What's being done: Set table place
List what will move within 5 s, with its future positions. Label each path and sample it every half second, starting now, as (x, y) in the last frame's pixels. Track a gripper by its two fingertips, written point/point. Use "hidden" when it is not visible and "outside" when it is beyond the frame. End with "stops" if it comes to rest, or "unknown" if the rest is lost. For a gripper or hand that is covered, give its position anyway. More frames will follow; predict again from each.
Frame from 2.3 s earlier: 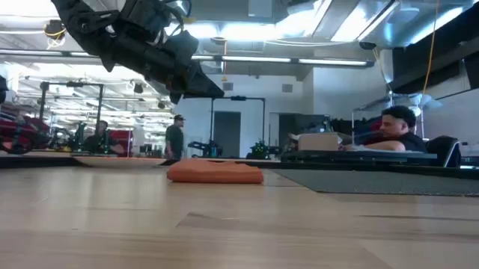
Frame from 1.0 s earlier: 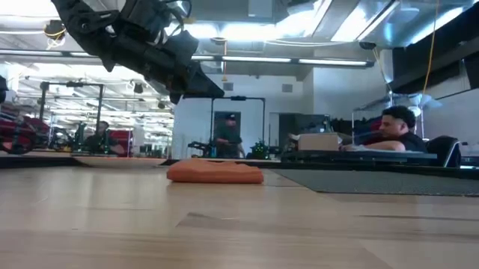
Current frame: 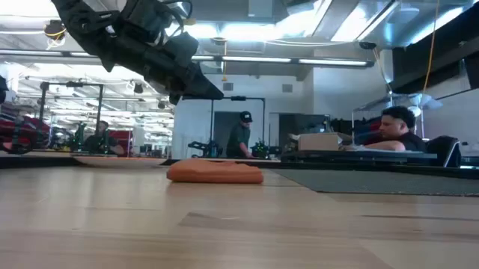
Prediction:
folded orange napkin: (215, 172) (215, 172) (215, 172) (215, 172) (215, 172) (215, 172) (215, 172) (208, 172) (199, 171) stops
silver fork: hidden hidden hidden hidden (392, 105) (297, 121) (259, 135) (237, 151) (223, 164) (219, 167) (221, 167)
left gripper: (224, 97)/(222, 96) (224, 98)/(222, 96) (224, 98)/(222, 96) (224, 97)/(222, 96) (224, 90)/(222, 88) (221, 67)/(218, 65) (213, 45)/(211, 44) (212, 48)/(210, 47) (211, 49)/(209, 47) stops
right gripper: outside outside outside outside (406, 105)/(409, 103) (287, 117)/(291, 116) (252, 134)/(257, 133) (234, 149)/(238, 148) (216, 151)/(226, 152) (233, 154)/(247, 156) (250, 171)/(264, 172)

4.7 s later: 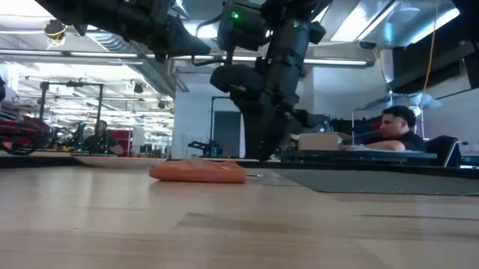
folded orange napkin: (198, 171) (198, 171) (195, 171) (191, 171) (191, 171) (191, 171) (191, 171) (191, 171) (189, 171) stops
left gripper: (211, 52)/(209, 50) (210, 53)/(208, 52) (210, 56)/(207, 55) (209, 60)/(207, 58) stops
right gripper: (249, 159)/(263, 161) (250, 179)/(264, 179) (249, 179)/(260, 179) (248, 179)/(255, 179) (246, 179)/(255, 179) (243, 178)/(255, 179) (240, 178)/(255, 179) (247, 178)/(255, 179) (244, 167)/(249, 167) (238, 157)/(244, 157) (230, 166)/(249, 167)

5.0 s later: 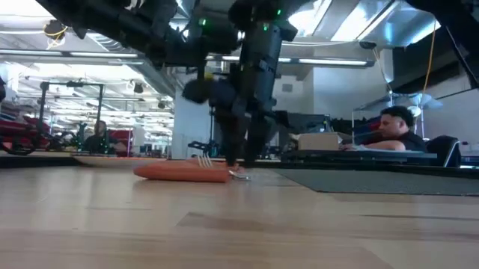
silver fork: (222, 168) (221, 168) (222, 168) (222, 168) (223, 169) (223, 169) (223, 169) (223, 169) (222, 169) (221, 169) (220, 157)
left gripper: (207, 62)/(205, 61) (207, 62)/(205, 61) (207, 62)/(205, 61) (207, 62)/(205, 61) (207, 62)/(204, 61) (203, 62)/(201, 60) (186, 59)/(183, 57) (168, 56)/(166, 55) (157, 55)/(154, 54) (145, 55)/(143, 53) (145, 56)/(143, 54)
right gripper: (230, 166)/(249, 167) (237, 179)/(250, 178) (247, 179)/(251, 179) (235, 171)/(241, 171) (223, 163)/(232, 164) (218, 165)/(227, 166) (219, 167)/(228, 168) (220, 168)/(228, 169) (220, 169)/(226, 169) (220, 170)/(225, 170) (216, 159)/(220, 159)

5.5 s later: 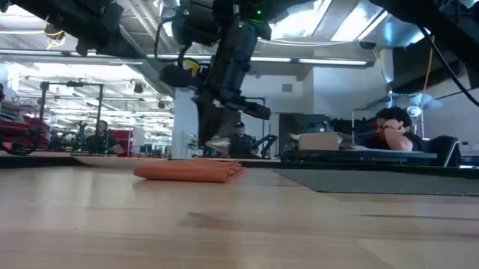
folded orange napkin: (189, 170) (189, 170) (191, 170) (196, 171) (196, 171) (196, 171) (196, 171) (195, 171) (177, 172) (165, 172) (165, 172)
silver fork: (209, 144) (183, 145) (188, 162) (207, 162) (207, 163) (207, 163) (207, 164) (207, 164) (193, 165) (187, 166) (187, 166)
left gripper: (144, 58)/(142, 56) (141, 60)/(138, 58) (138, 62)/(136, 61) (138, 62)/(136, 61) (137, 64)/(135, 63) (136, 66)/(134, 65) (134, 66)/(132, 64) (132, 63)/(130, 62) (129, 37)/(127, 35) (133, 37)/(131, 35) (151, 54)/(149, 52)
right gripper: (201, 146)/(204, 146) (180, 140)/(184, 139) (187, 165)/(192, 166) (198, 170)/(210, 171) (213, 154)/(222, 154) (229, 137)/(234, 137) (218, 144)/(223, 145) (190, 167)/(196, 168) (158, 164)/(163, 165) (138, 130)/(142, 131) outside

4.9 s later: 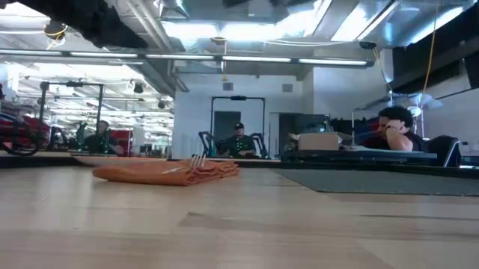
folded orange napkin: (165, 172) (165, 172) (165, 172) (165, 172) (166, 172) (146, 172) (120, 172) (91, 172) (85, 173) (84, 173) (65, 175)
silver fork: (187, 166) (187, 166) (187, 166) (187, 166) (189, 166) (167, 166) (140, 166) (112, 165) (106, 166) (106, 166) (86, 166)
left gripper: (148, 46)/(146, 45) (160, 79)/(158, 78) (170, 106)/(167, 105) (180, 142)/(178, 142) (178, 165)/(175, 164) (154, 169)/(150, 168) (124, 169)/(121, 168) (95, 169)/(91, 168) (85, 129)/(82, 129) (57, 173)/(49, 173) outside
right gripper: outside (234, 29)/(238, 30) (252, 61)/(255, 63) (258, 69)/(261, 71) (259, 69)/(262, 72) (260, 71)/(263, 73) (261, 72)/(264, 74) (262, 72)/(265, 75) stops

